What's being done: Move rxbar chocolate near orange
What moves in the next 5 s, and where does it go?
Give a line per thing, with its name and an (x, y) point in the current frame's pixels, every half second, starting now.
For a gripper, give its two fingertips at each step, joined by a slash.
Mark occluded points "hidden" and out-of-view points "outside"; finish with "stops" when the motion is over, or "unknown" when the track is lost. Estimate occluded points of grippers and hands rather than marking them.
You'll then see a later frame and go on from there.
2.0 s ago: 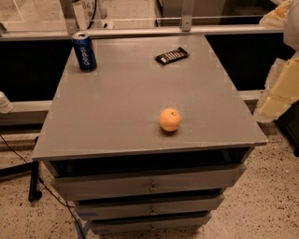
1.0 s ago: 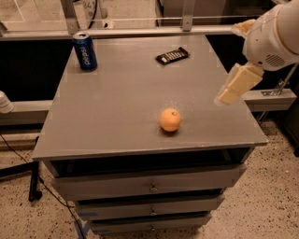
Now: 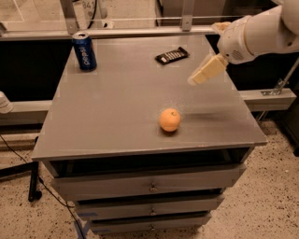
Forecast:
black rxbar chocolate bar: (172, 56) (172, 56) (172, 56) (172, 56) (172, 56) (172, 56) (172, 56) (172, 56) (172, 56) (165, 57) (163, 56)
robot gripper with yellow fingers: (191, 82)/(213, 27) (188, 76)/(211, 26) (190, 74)/(213, 27) (184, 67)/(212, 28) (179, 61)/(209, 29) (175, 60)/(204, 32) (172, 65)/(198, 40) (170, 68)/(194, 44) (167, 67)/(185, 47) (171, 60)/(178, 51) (173, 53)/(176, 49)

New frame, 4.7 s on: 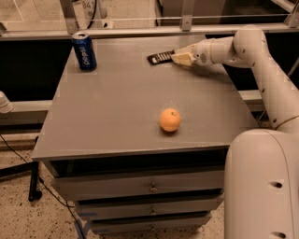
black rxbar chocolate bar: (163, 57) (163, 56) (164, 55) (169, 60) (177, 68) (176, 79) (175, 90) (179, 95) (183, 99) (185, 101) (185, 104)
robot gripper with yellow fingers: (172, 57)/(176, 52) (173, 51)/(176, 47) (174, 45)/(177, 42) (179, 47)/(181, 43) (185, 53)/(186, 49) (186, 68)/(187, 64) (187, 84)/(188, 80) (192, 90)/(193, 85) (198, 95)/(198, 91) (200, 98)/(199, 91) (201, 104)/(199, 89)

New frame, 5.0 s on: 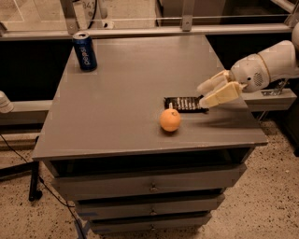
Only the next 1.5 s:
robot gripper with yellow fingers: (201, 104)/(199, 89) (210, 105)/(202, 74) (208, 89)/(207, 49) (206, 76)/(209, 30)

